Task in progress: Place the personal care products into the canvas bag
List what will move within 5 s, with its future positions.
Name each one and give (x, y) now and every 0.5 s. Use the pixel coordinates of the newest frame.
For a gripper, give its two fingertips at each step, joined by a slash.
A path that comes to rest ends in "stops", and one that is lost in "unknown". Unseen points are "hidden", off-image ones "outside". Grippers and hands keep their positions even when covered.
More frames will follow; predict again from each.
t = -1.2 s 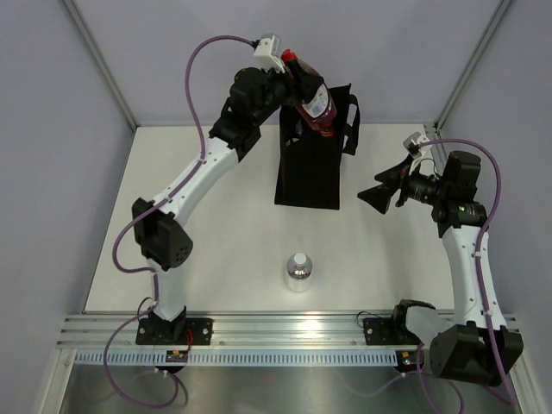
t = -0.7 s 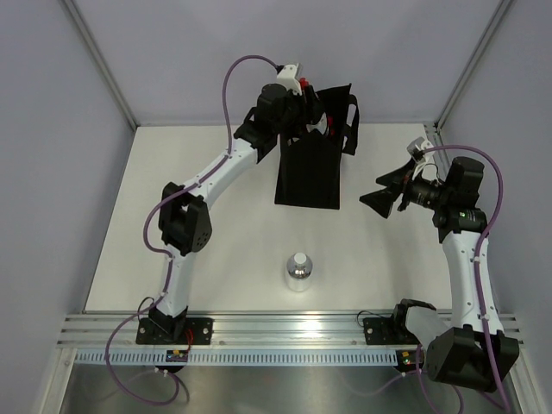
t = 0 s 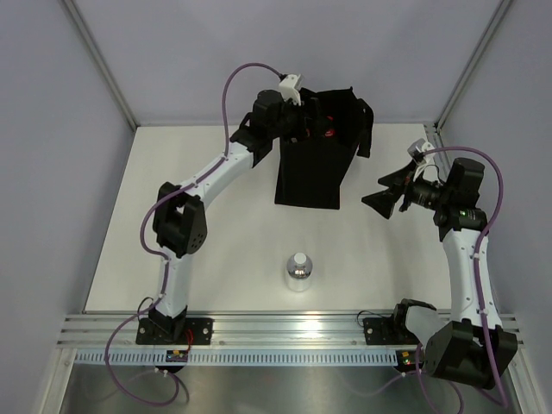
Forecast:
white bottle with silver top: (298, 272) (298, 272) (298, 272) (298, 272) (298, 272) (298, 272) (297, 232) (304, 113) (304, 125) (304, 143) (304, 144)
robot's left gripper: (308, 116)/(331, 121) (296, 75)/(320, 81) (269, 48)/(297, 61) (233, 159)/(258, 176) (212, 212)/(236, 221) (212, 220)/(236, 227) (208, 225)/(232, 232) (209, 226)/(232, 232) (211, 226)/(235, 232) stops
robot's right gripper: (363, 198)/(378, 180) (362, 204)/(374, 184) (358, 209)/(370, 186) (327, 271)/(315, 241) (307, 279)/(294, 252) (300, 282)/(289, 261) (298, 251)/(294, 228) (301, 111)/(316, 88) (309, 120)/(325, 107) (301, 142)/(314, 131) (301, 143)/(315, 133)

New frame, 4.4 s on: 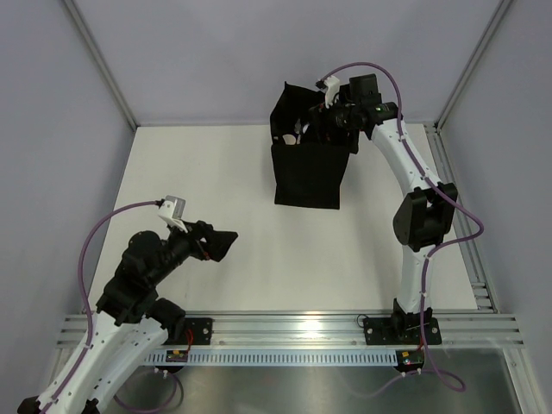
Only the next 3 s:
white bottle with silver top: (304, 142) (304, 144) (304, 145) (314, 155) stops
robot's right gripper: (301, 142)/(314, 131) (301, 142)/(315, 133) (303, 147)/(316, 136) (307, 146)/(324, 133) (330, 111)/(356, 91) (372, 158)/(406, 151) (394, 187)/(430, 186)

